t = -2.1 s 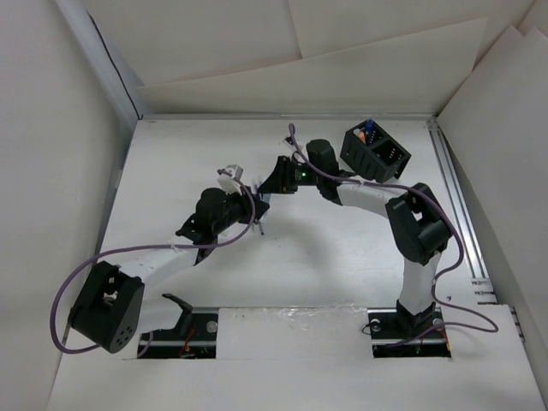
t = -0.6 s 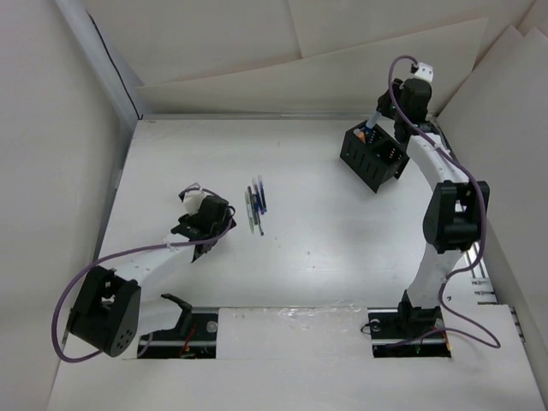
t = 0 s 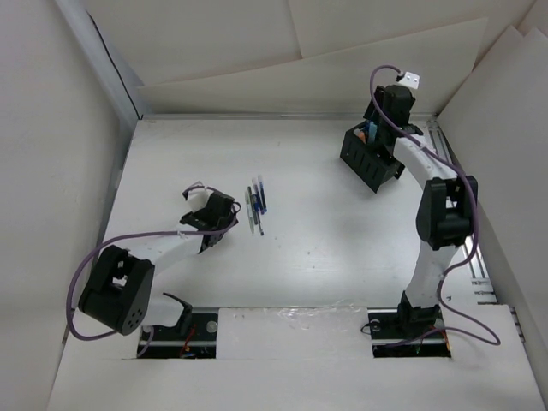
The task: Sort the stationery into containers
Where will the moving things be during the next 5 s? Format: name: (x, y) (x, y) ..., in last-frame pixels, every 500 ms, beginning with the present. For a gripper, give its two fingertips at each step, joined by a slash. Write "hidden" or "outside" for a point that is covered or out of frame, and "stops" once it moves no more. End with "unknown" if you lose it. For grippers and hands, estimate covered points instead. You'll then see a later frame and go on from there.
mint green highlighter: hidden hidden hidden hidden (246, 199) (256, 199) (281, 186) (344, 145) (380, 126) (380, 126) (372, 132)
robot's left gripper: (207, 231)/(227, 219) (212, 228)/(224, 221) (217, 224)/(222, 221) (227, 212)/(233, 209) (246, 211)/(251, 210) (252, 214)/(257, 214) (248, 212)/(260, 212) (237, 219)/(249, 217) (235, 222)/(244, 220) (235, 225)/(244, 223) (239, 221)/(248, 218)
robot's right gripper: (372, 108)/(391, 114) (362, 108)/(387, 116) (316, 132)/(342, 135) (264, 195)/(281, 193) (246, 191)/(258, 190) (246, 195)/(248, 195) (267, 175)/(270, 176) (348, 121)/(351, 123) (390, 102)/(394, 104) (386, 104)/(391, 106) (363, 111)/(380, 117)

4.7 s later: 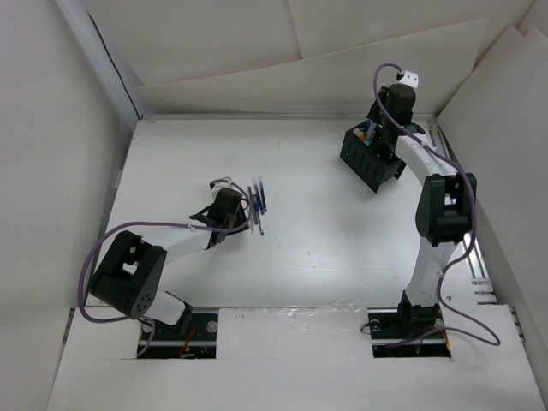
pale green pen: (249, 212) (249, 212) (249, 212) (249, 212) (249, 214) (251, 214) (261, 209) (270, 205) (350, 153) (399, 137) (390, 150)
robot's left gripper: (236, 224)/(245, 222) (243, 220)/(252, 218) (246, 220)/(253, 219) (249, 215)/(251, 215) (243, 218)/(245, 218) (251, 218)/(253, 218) (259, 214)/(261, 214) (257, 216)/(264, 216) (244, 221)/(251, 219) stops
robot's right gripper: (372, 108)/(380, 110) (365, 110)/(383, 116) (362, 108)/(381, 113) (333, 124)/(353, 128) (286, 168)/(304, 166) (258, 189)/(272, 188) (257, 195)/(264, 195) (262, 188)/(263, 188) (377, 109)/(379, 109) (416, 127)/(418, 128) (394, 129)/(412, 140)

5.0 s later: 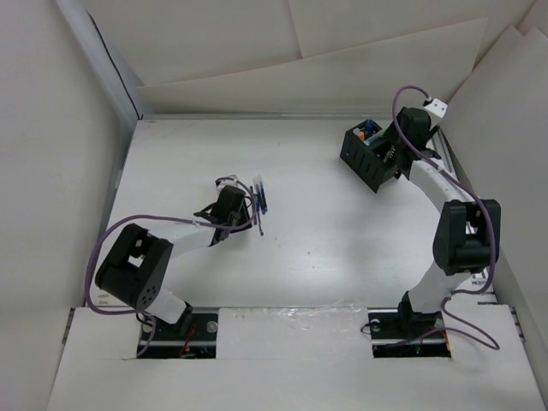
dark grey pen: (253, 205) hidden hidden hidden hidden hidden (259, 208) (268, 202) (271, 199) (294, 188) (345, 157)
robot's left gripper: (242, 222)/(249, 221) (247, 220)/(254, 219) (255, 216)/(262, 216) (251, 216)/(255, 215) (251, 215)/(254, 214) (246, 216)/(249, 215) (260, 213)/(263, 213) (264, 214)/(267, 214) (263, 213)/(266, 213) (267, 214)/(269, 214) (258, 214)/(267, 213)
robot's right gripper: (396, 128)/(413, 138) (386, 136)/(395, 141) (367, 142)/(376, 146) (362, 144)/(371, 148) (356, 145)/(370, 149) (304, 151)/(326, 151) (258, 185)/(272, 184) (264, 177)/(275, 178) (273, 176)/(285, 177) (270, 184)/(272, 185) (297, 162)/(298, 162)

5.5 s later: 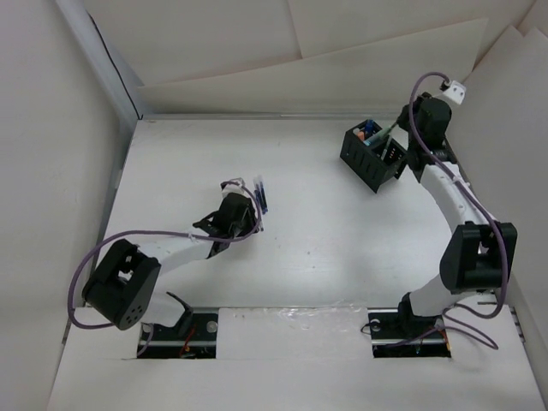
dark grey pen: (391, 129) (392, 142) (389, 149) hidden hidden (388, 152) stops
clear pen with blue cap: (259, 211) (259, 211) (259, 211) hidden hidden (260, 208) (268, 207) (275, 205) (295, 185) (375, 136) (392, 147)
robot's left gripper: (249, 223)/(257, 222) (248, 223)/(258, 221) (254, 223)/(264, 223) (256, 219)/(262, 219) (253, 221)/(255, 221) (261, 211)/(263, 211) (271, 213)/(273, 213) (271, 211)/(273, 211) (264, 207)/(274, 207) (253, 216)/(261, 215) (251, 213)/(259, 211)
robot's right gripper: (405, 107)/(407, 108) (404, 129)/(409, 132) (391, 122)/(412, 133) (376, 131)/(398, 142) (326, 147)/(345, 150) (275, 183)/(294, 182) (267, 184)/(279, 185) (268, 186)/(270, 187) (287, 172)/(288, 173) (392, 111)/(395, 112) (411, 128)/(414, 130)

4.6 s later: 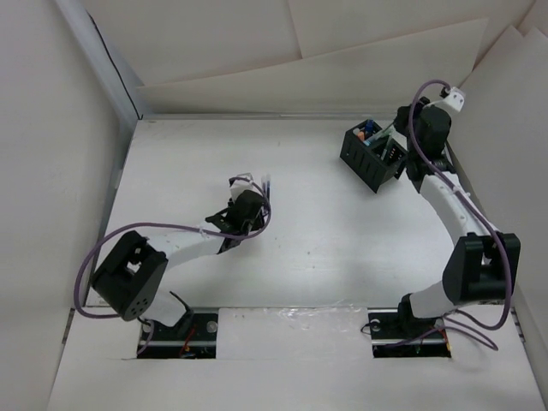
clear pen with blue cap: (390, 127) (393, 151) (391, 154) (390, 156) (390, 156) (390, 156) (390, 156) hidden (391, 159) stops
blue pen with clear cap: (264, 195) (264, 195) hidden hidden hidden hidden hidden hidden (270, 204) (274, 203) (289, 192)
robot's left gripper: (252, 217)/(260, 216) (250, 213)/(258, 211) (254, 212)/(263, 210) (262, 203)/(267, 202) (261, 204)/(265, 203) (264, 201)/(267, 201) (265, 200)/(267, 200) (258, 203)/(261, 202) (265, 205)/(268, 205) (273, 208)/(275, 208) (273, 207)/(277, 207)
robot's right gripper: (401, 108)/(404, 110) (411, 129)/(414, 131) (393, 128)/(413, 141) (391, 125)/(410, 136) (385, 126)/(404, 136) (380, 127)/(398, 137) (377, 126)/(397, 136) (333, 128)/(357, 133) (269, 173)/(290, 171) (267, 177)/(278, 177) (271, 179)/(273, 180)

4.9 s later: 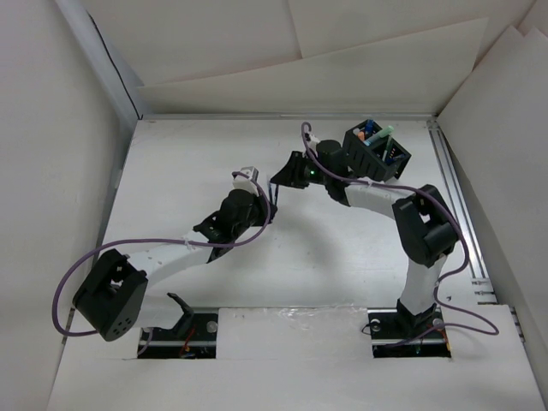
blue pen with clear cap: (276, 201) (332, 160) (380, 148) (394, 150) (393, 151) hidden (393, 151) (393, 151) hidden (393, 151) hidden
dark blue pen with clear cap: (271, 193) (271, 193) hidden hidden hidden hidden (277, 206) (279, 206) (319, 174) (382, 143) hidden
robot's left gripper: (274, 207)/(276, 207) (266, 206)/(276, 206) (263, 200)/(272, 198) (261, 201)/(273, 200) (262, 202)/(272, 201) (268, 201)/(270, 201) (272, 205)/(274, 205) (279, 209)/(281, 209) (268, 205)/(289, 206) (263, 202)/(290, 204) (262, 202)/(289, 204)
robot's right gripper: (271, 180)/(274, 181) (301, 157)/(303, 158) (409, 108)/(412, 110) (412, 126)/(414, 128) (399, 122)/(414, 131) (358, 130)/(379, 138) (284, 179)/(303, 180) (273, 186)/(277, 186) (298, 168)/(300, 168) (417, 103)/(419, 105) (406, 123)/(408, 125)

